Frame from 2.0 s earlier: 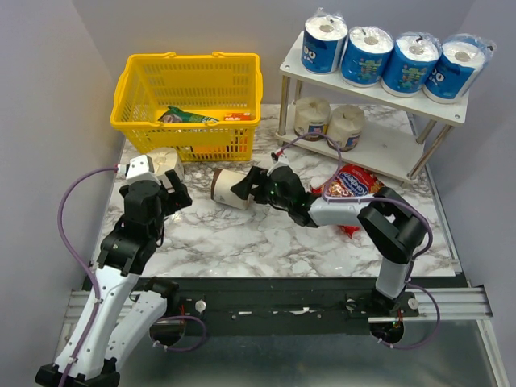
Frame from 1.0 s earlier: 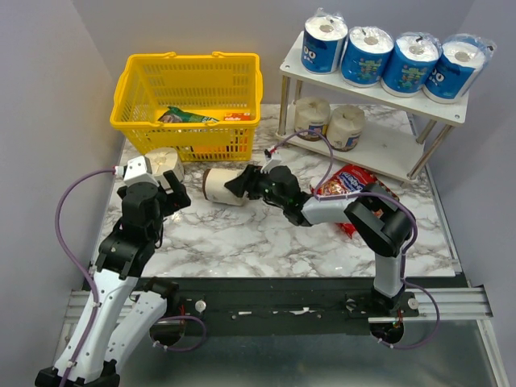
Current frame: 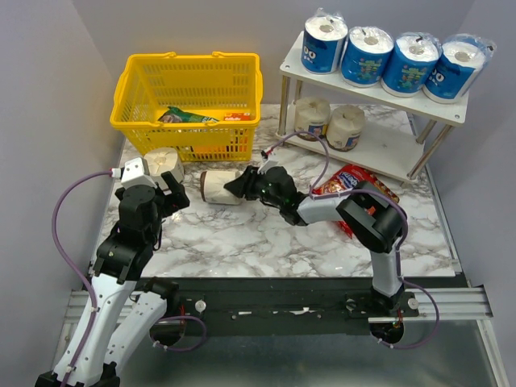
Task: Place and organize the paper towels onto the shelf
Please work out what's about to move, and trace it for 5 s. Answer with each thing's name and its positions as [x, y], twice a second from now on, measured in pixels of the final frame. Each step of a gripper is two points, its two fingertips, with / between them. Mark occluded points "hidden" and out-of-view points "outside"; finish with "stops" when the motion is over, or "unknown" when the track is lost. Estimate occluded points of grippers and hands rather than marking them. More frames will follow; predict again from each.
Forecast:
beige wrapped paper roll: [222, 187] [255, 173] [362, 158] [381, 152] [377, 143] [373, 138] [372, 134] stops
robot's right gripper: [225, 186]/[232, 186] [259, 178]/[266, 172] [347, 166]/[355, 159] [366, 160]/[375, 154] [364, 151]/[371, 145] [358, 144]/[366, 138] [357, 141]/[365, 135] [357, 136]/[371, 125] [363, 143]/[367, 141] [363, 149]/[366, 147] [362, 145]/[367, 142]

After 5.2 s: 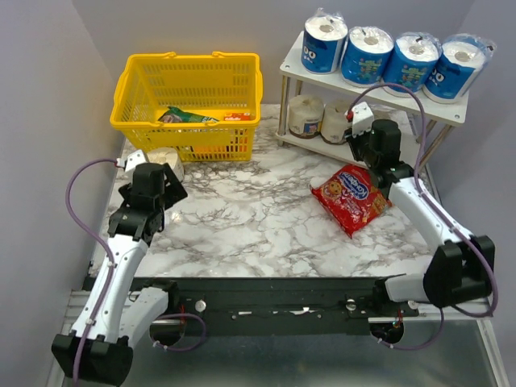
beige wrapped paper roll: [164, 168] [164, 168] [164, 168] [164, 168] [173, 172] [217, 192] [262, 211] [269, 214] stops
robot's left gripper: [151, 201]/[177, 187] [142, 193]/[158, 171] [141, 180]/[154, 159] [146, 181]/[156, 164] [150, 175]/[156, 165] [173, 186]/[181, 179] [246, 208]/[255, 205] [233, 176]/[258, 169] [174, 183]/[200, 173] [171, 179]/[197, 169] [173, 179]/[199, 169]
robot's right gripper: [352, 142]/[360, 138] [324, 167]/[348, 151] [328, 174]/[352, 157] [328, 176]/[353, 158] [329, 176]/[353, 160] [334, 176]/[359, 165] [342, 177]/[369, 172] [324, 183]/[345, 177] [262, 201]/[281, 191] [246, 209]/[267, 198] [249, 210]/[267, 201]

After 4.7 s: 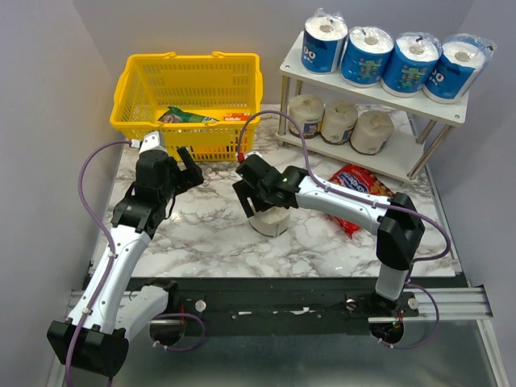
beige wrapped paper roll: [269, 214] [269, 214] [269, 214] [277, 213] hidden [386, 161] [397, 152] [402, 147] [404, 145] [402, 147] [402, 149]
robot's right gripper: [248, 211]/[268, 200] [249, 211]/[269, 202] [248, 212]/[268, 203] [255, 216]/[267, 210] [288, 199]/[295, 192] [368, 169]/[375, 163] [383, 159]/[390, 154] [385, 153]/[391, 147] [387, 152]/[396, 145] [389, 146]/[401, 137] [386, 160]/[391, 156]

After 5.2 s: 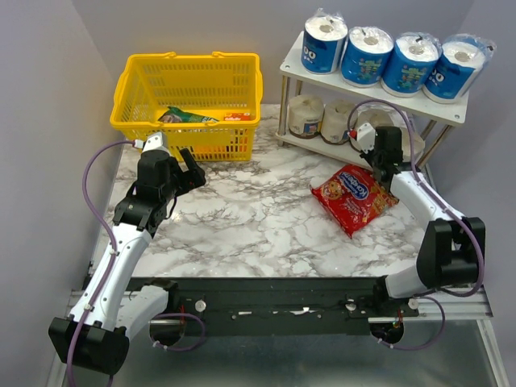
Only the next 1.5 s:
robot's left gripper: [176, 180]/[202, 171] [176, 180]/[202, 171] [186, 177]/[211, 171] [208, 164]/[229, 172]
robot's right gripper: [385, 162]/[390, 158] [392, 155]/[397, 152] [357, 156]/[370, 148] [341, 178]/[365, 172]

